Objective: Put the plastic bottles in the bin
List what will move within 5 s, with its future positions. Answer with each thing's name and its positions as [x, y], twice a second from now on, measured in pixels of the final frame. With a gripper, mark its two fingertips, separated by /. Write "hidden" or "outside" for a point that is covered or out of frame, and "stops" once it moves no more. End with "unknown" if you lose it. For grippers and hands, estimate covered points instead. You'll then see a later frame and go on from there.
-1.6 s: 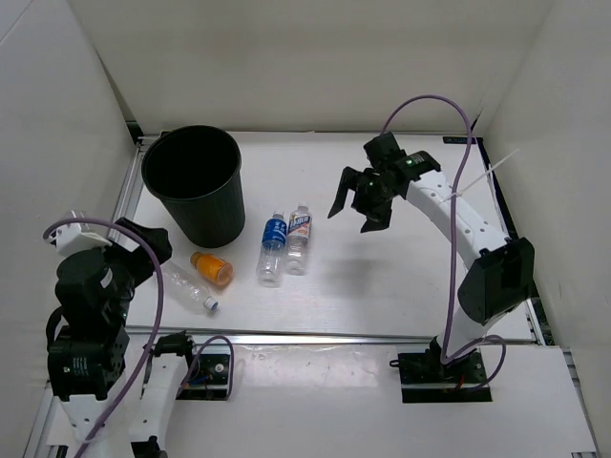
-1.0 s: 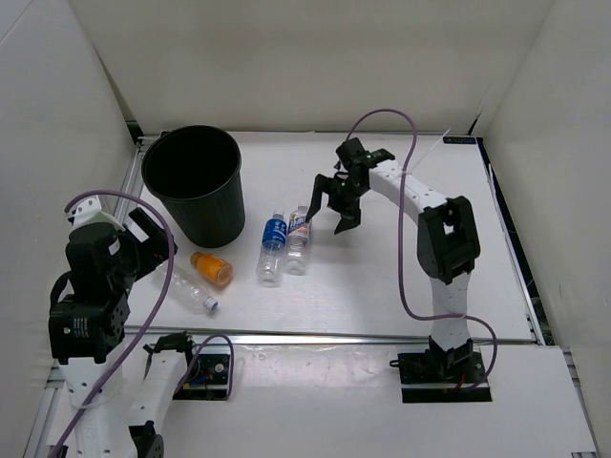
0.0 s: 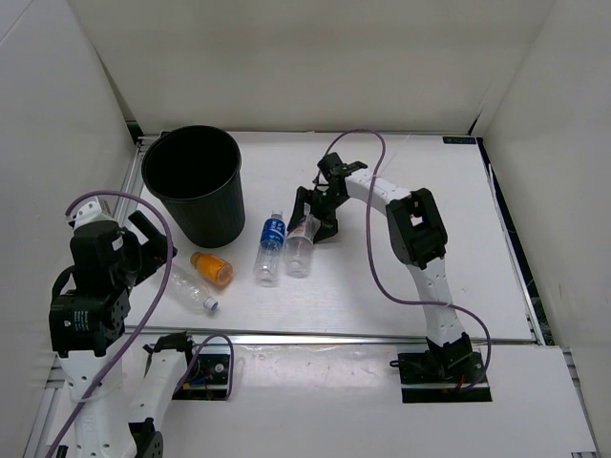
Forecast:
clear bottle with white label: [302, 242] [286, 166] [267, 101] [217, 138] [210, 191] [188, 207] [185, 197] stops
clear bottle with blue label: [270, 247] [271, 248] [272, 248] [272, 248] [272, 248] [272, 248] [272, 248] [272, 248] [271, 184] [270, 111] [229, 137]
robot's left gripper: [135, 263]/[168, 240] [125, 261]/[159, 237] [119, 254]/[156, 232] [116, 245]/[155, 226] [118, 244]/[155, 224] [119, 249]/[155, 226] [109, 258]/[143, 232] [111, 263]/[146, 238] [113, 267]/[148, 242] [114, 265]/[148, 240] [124, 266]/[159, 244]
robot's right gripper: [289, 231]/[312, 242] [309, 223]/[327, 232] [249, 90]/[263, 97] [210, 123]/[225, 124] [211, 127]/[236, 123] [302, 146]/[328, 161] [278, 211]/[305, 221] [265, 235]/[292, 243] [280, 238]/[295, 243] [264, 103]/[277, 109] [220, 129]/[231, 132]

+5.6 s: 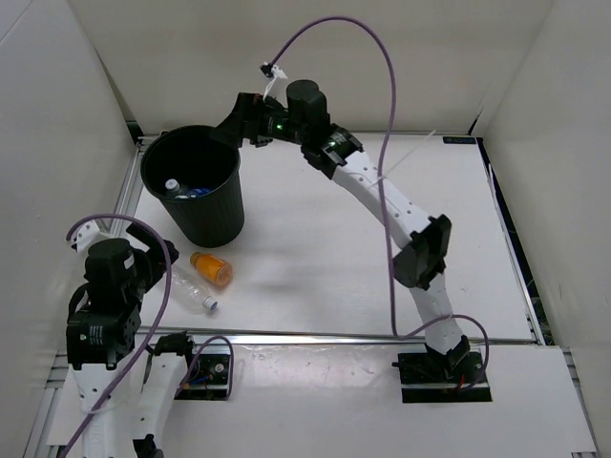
clear unlabelled bottle: [187, 287] [187, 287] [187, 287] [186, 287] [162, 251] [116, 177] [152, 139] [210, 191] stops
robot's left gripper: [142, 269]/[169, 243] [176, 293]/[190, 263] [180, 294]/[194, 266] [177, 304]/[192, 276] [171, 287]/[179, 270] [115, 191]/[127, 172] [152, 154]/[174, 133] [132, 198]/[144, 167] [195, 280]/[197, 251] [207, 287]/[210, 260] [207, 285]/[212, 259]
robot's right gripper: [212, 132]/[235, 130] [253, 139]/[278, 133] [286, 185]/[312, 180] [306, 185]/[333, 183] [315, 187]/[342, 187] [310, 191]/[336, 191] [307, 190]/[333, 190] [314, 196]/[341, 195] [315, 196]/[341, 197] [323, 194]/[348, 196] [322, 197]/[347, 199]

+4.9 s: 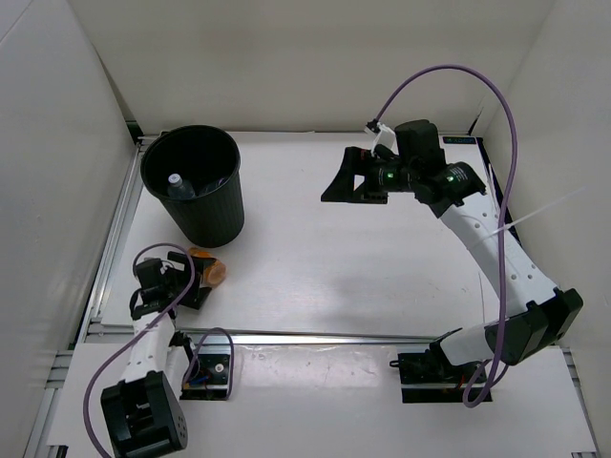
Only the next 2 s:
orange bottle: [207, 265] [200, 260] [181, 235] [130, 157] [199, 165]
robot's left gripper: [208, 287]/[213, 260] [204, 279]/[209, 260] [190, 262]/[196, 242] [131, 179]/[142, 157] [191, 176]/[209, 151]

